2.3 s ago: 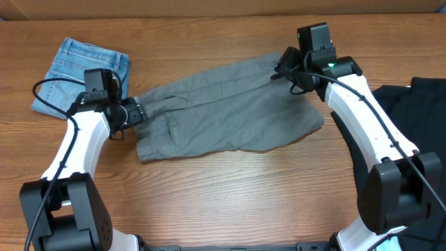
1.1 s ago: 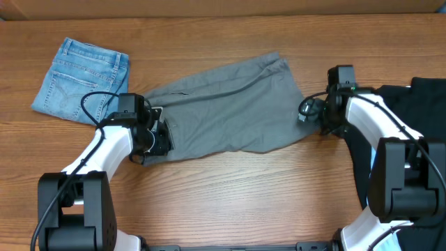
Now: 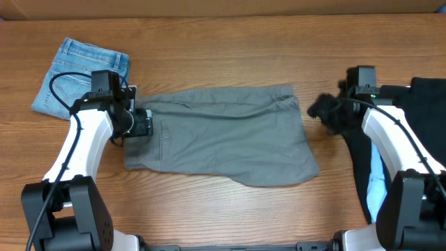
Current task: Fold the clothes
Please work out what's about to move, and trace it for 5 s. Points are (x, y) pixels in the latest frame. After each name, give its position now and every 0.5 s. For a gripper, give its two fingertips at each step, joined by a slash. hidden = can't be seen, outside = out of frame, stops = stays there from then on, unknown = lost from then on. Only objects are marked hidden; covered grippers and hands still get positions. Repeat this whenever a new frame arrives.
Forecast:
grey shorts: (226, 135) (226, 135) (226, 135) (229, 133) (229, 133) (229, 133) (229, 133) (229, 133) (227, 134) (219, 138) (217, 139)
robot's left gripper: (129, 129)/(153, 126) (136, 128)/(159, 125) (136, 128)/(159, 125) (142, 126)/(157, 125) (189, 116)/(189, 116) (197, 104)/(199, 105) (182, 102)/(191, 102) (177, 115)/(186, 116) (170, 145)/(176, 145) (148, 147)/(160, 146) (143, 126)/(162, 124)
robot's right gripper: (307, 107)/(322, 116) (291, 102)/(298, 104) (300, 86)/(300, 86) (301, 88)/(312, 96) (288, 105)/(288, 106) (272, 100)/(273, 100) (283, 98)/(288, 102) (282, 124)/(290, 127) (288, 167)/(288, 167) (315, 165)/(315, 165) (287, 137)/(287, 137)

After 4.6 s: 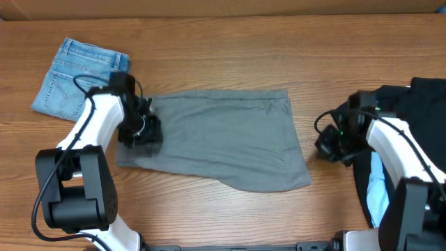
grey shorts: (217, 139) (217, 139) (217, 139) (240, 142) (242, 142) (242, 142) (242, 142) (242, 142) (240, 142) (210, 145) (180, 148)
robot's left gripper: (145, 142)/(162, 141) (136, 128)/(156, 124) (113, 133)/(138, 123) (113, 134)/(140, 123) (119, 137)/(146, 130) (134, 137)/(160, 133) (140, 134)/(164, 130) (156, 134)/(173, 129) (158, 143)/(172, 137) (165, 153)/(165, 153) (117, 122)/(117, 122)
robot's right gripper: (315, 155)/(315, 155) (284, 141)/(284, 141) (292, 162)/(292, 162) (317, 162)/(317, 162) (305, 132)/(313, 137) (285, 151)/(292, 154) (283, 157)/(292, 161) (283, 157)/(292, 161) (283, 157)/(292, 161) (283, 160)/(288, 164) (284, 134)/(289, 137)

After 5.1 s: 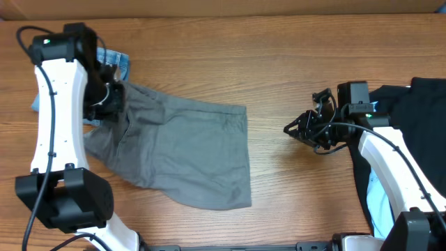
grey shorts: (175, 147) (194, 154) (210, 159) stops
robot's left gripper: (117, 119)/(117, 119) (179, 121)/(179, 121) (228, 144)/(228, 144) (233, 154)/(241, 156) (234, 147)/(249, 152) (209, 121)/(210, 121) (203, 148)/(204, 148) (200, 164)/(205, 165) (200, 163)/(207, 163) (201, 154)/(208, 154) (182, 133)/(190, 134)
robot's right gripper: (284, 130)/(289, 133) (285, 129)/(290, 132) (294, 141)/(301, 145) (298, 141)/(305, 145) (296, 137)/(307, 142) (272, 141)/(281, 144) (245, 139)/(248, 139) (284, 148)/(284, 148) (246, 150)/(246, 150) (237, 202)/(237, 202) (257, 180)/(257, 180)

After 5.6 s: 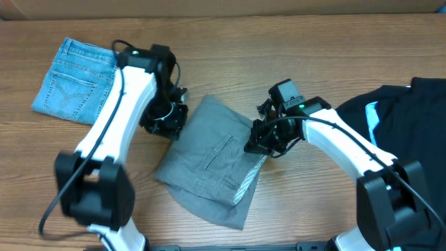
grey shorts: (212, 162) (212, 160) (214, 154) (215, 151) (215, 151) (217, 151) (219, 147) (219, 141) stops
robot's left gripper: (174, 138)/(177, 138) (178, 170)/(178, 170) (184, 160)/(184, 160) (158, 113)/(177, 108) (155, 152)/(186, 142) (177, 180)/(200, 164) (191, 167)/(202, 154) (186, 156)/(200, 142) (191, 156)/(206, 143) (198, 153)/(213, 140) (210, 149)/(211, 148)
robot's right gripper: (245, 151)/(245, 151) (245, 154)/(245, 154) (245, 153)/(246, 154) (240, 157)/(242, 158) (234, 149)/(244, 152) (234, 148)/(245, 152) (234, 149)/(245, 152) (234, 148)/(245, 152) (245, 150)/(249, 152) (243, 152)/(246, 154) (243, 155)/(244, 156)

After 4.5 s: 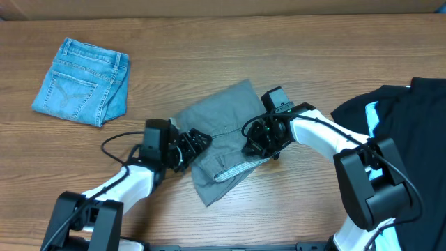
grey shorts: (223, 140) (222, 140) (211, 130) (140, 64) (101, 55) (86, 68) (85, 77) stops
robot's left gripper: (197, 153)/(211, 139) (210, 149)/(211, 148) (197, 133)/(198, 132) (139, 49)/(140, 48) (101, 45)/(102, 45) (72, 61)/(73, 60) (56, 100)/(64, 83) (25, 102)/(25, 102) (110, 99)/(111, 99) (92, 86)/(107, 81) (92, 118)/(141, 122)
robot's right gripper: (243, 152)/(246, 154) (243, 154)/(244, 155) (254, 140)/(256, 141) (257, 129)/(259, 130) (259, 134)/(262, 135) (259, 133)/(261, 134) (260, 135)/(262, 136) (259, 134)/(262, 136) (258, 133)/(263, 135) (264, 127)/(270, 129) (291, 99)/(329, 97)

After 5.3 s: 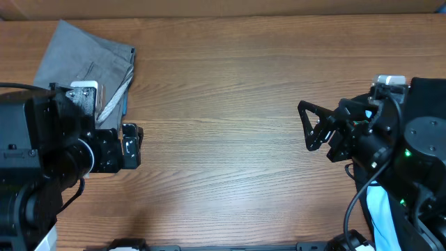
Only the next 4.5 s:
robot's left gripper: (93, 132)/(142, 131) (96, 127)/(144, 126) (99, 125)/(145, 123) (101, 123)/(146, 121) (102, 122)/(147, 120) (102, 122)/(147, 120) (102, 122)/(147, 120) (97, 99)/(144, 98) (91, 91)/(141, 97) (113, 134)/(157, 141)
robot's right gripper: (301, 106)/(339, 103) (297, 116)/(336, 114) (322, 81)/(363, 83) (321, 127)/(355, 127) (311, 144)/(342, 142) stops

